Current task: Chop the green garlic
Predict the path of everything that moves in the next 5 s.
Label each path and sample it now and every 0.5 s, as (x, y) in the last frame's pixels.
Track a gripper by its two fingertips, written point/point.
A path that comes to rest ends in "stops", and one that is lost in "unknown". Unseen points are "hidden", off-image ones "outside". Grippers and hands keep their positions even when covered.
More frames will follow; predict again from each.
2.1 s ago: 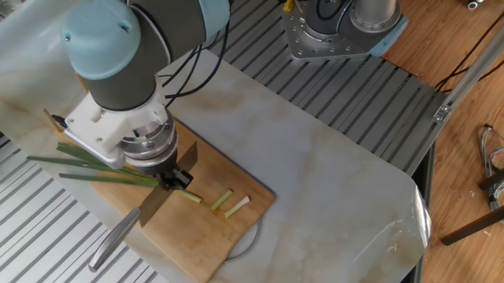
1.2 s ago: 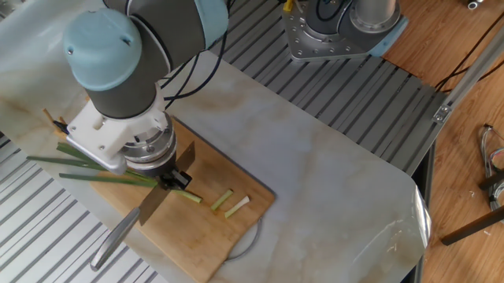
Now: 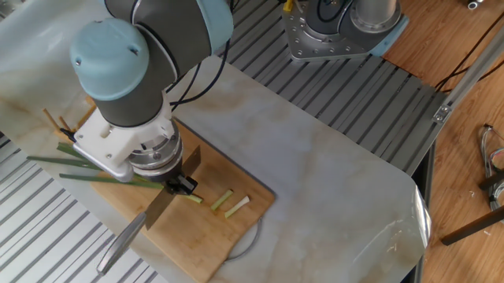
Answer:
steel kitchen knife: (153, 209) (157, 214) (162, 218) (167, 221) (170, 223) (172, 225) (173, 226) (165, 220) (157, 213) (152, 208) (154, 209)
leafy green garlic stalk: (113, 172) (120, 174) (123, 175) (124, 176) (126, 177) stops
thick light green garlic piece: (191, 197) (195, 200) (199, 203) (201, 204) (202, 205) stops
gripper: (173, 188)/(173, 188) (178, 193)/(178, 192) (183, 196)/(183, 196) (189, 200)/(188, 200) (193, 204)/(192, 203) (195, 205)/(195, 205) (198, 207)/(197, 207) (191, 202)/(191, 201) (178, 191)/(178, 190) (172, 185)/(172, 184) (176, 187)/(175, 187)

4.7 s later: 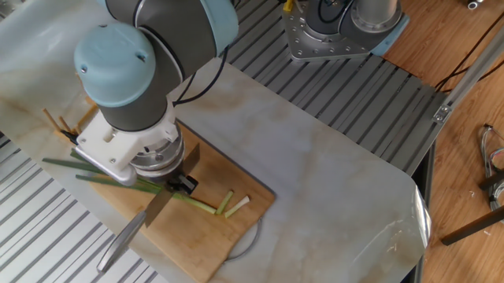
steel kitchen knife: (152, 208) (155, 209) (160, 212) (163, 215) (166, 217) (170, 218) (173, 218) (176, 218) (181, 221) (187, 227) (190, 230)
leafy green garlic stalk: (128, 178) (129, 178) (133, 179) (137, 180) (140, 182) (142, 184) stops
light green garlic piece: (225, 202) (226, 203) (228, 204) (230, 206) (232, 208) stops
white-tipped garlic piece: (237, 207) (237, 207) (240, 207) (243, 207) (246, 207) stops
thick light green garlic piece: (204, 206) (206, 207) (210, 209) (214, 212) (217, 215) (220, 217) stops
gripper: (173, 185)/(172, 185) (177, 188)/(176, 188) (181, 192)/(181, 191) (184, 193)/(183, 192) (188, 196)/(187, 195) (192, 199)/(192, 198) (192, 199)/(192, 199) (194, 194)/(193, 194) (205, 197)/(205, 197) (211, 203)/(210, 203) (212, 207)/(211, 207)

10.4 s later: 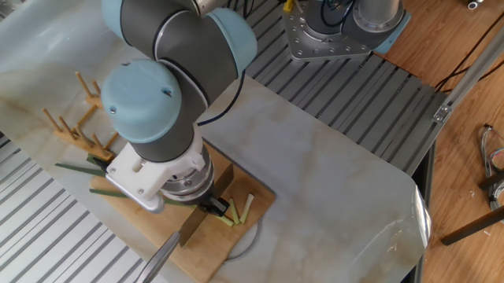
steel kitchen knife: (184, 227) (183, 225) (182, 222) (178, 217) (165, 208) (155, 200) (151, 198) (152, 200) (155, 203) (158, 206) (163, 210)
leafy green garlic stalk: (136, 186) (131, 183) (126, 181) (126, 181) (126, 181) (126, 181) (126, 181) (127, 181) (129, 182) (134, 183) (139, 185)
gripper: (203, 203)/(203, 202) (205, 201)/(205, 201) (205, 200)/(204, 199) (202, 195)/(202, 195) (186, 184)/(186, 184) (174, 176)/(174, 176) (170, 174)/(169, 174) (172, 178)/(171, 177) (175, 182)/(174, 181) (180, 186)/(179, 185) (184, 189)/(184, 189)

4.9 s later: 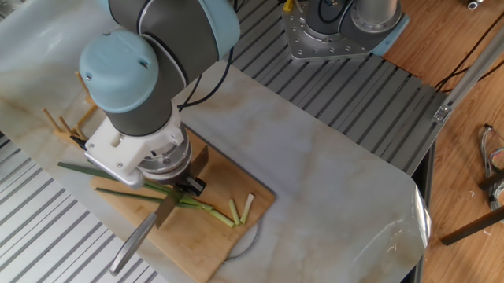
steel kitchen knife: (161, 209) (166, 213) (169, 215) (171, 216) (171, 216) (168, 214) (166, 214) (164, 213) (163, 212) (167, 210) (173, 206)
leafy green garlic stalk: (138, 185) (143, 187) stops
thick light green garlic piece: (222, 218) (227, 222) (229, 224) (232, 226) stops
gripper: (183, 188)/(182, 188) (188, 192)/(187, 191) (190, 193)/(190, 193) (193, 194)/(192, 194) (193, 194)/(192, 193) (190, 191)/(189, 190) (188, 190)/(187, 190) (185, 189)/(185, 189) (184, 188)/(184, 188) (187, 187)/(187, 186) (196, 183)/(195, 183)

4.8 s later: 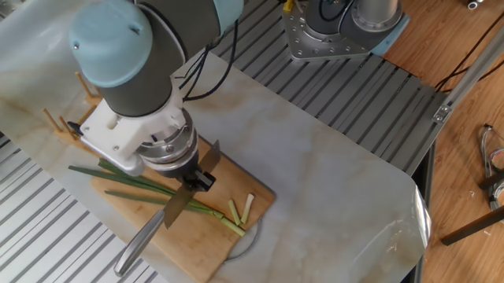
steel kitchen knife: (170, 207) (177, 206) (180, 208) (180, 211) (180, 216) (170, 243) (160, 270) (150, 276) (154, 279) (163, 275) (165, 276)
gripper: (191, 184)/(191, 184) (203, 184)/(202, 184) (205, 187)/(205, 186) (207, 189)/(206, 188) (206, 195)/(205, 195) (204, 224)/(203, 223) (193, 243)/(192, 243) (184, 252)/(183, 251) (184, 256)/(184, 255) (194, 252)/(194, 252) (196, 255)/(195, 254)

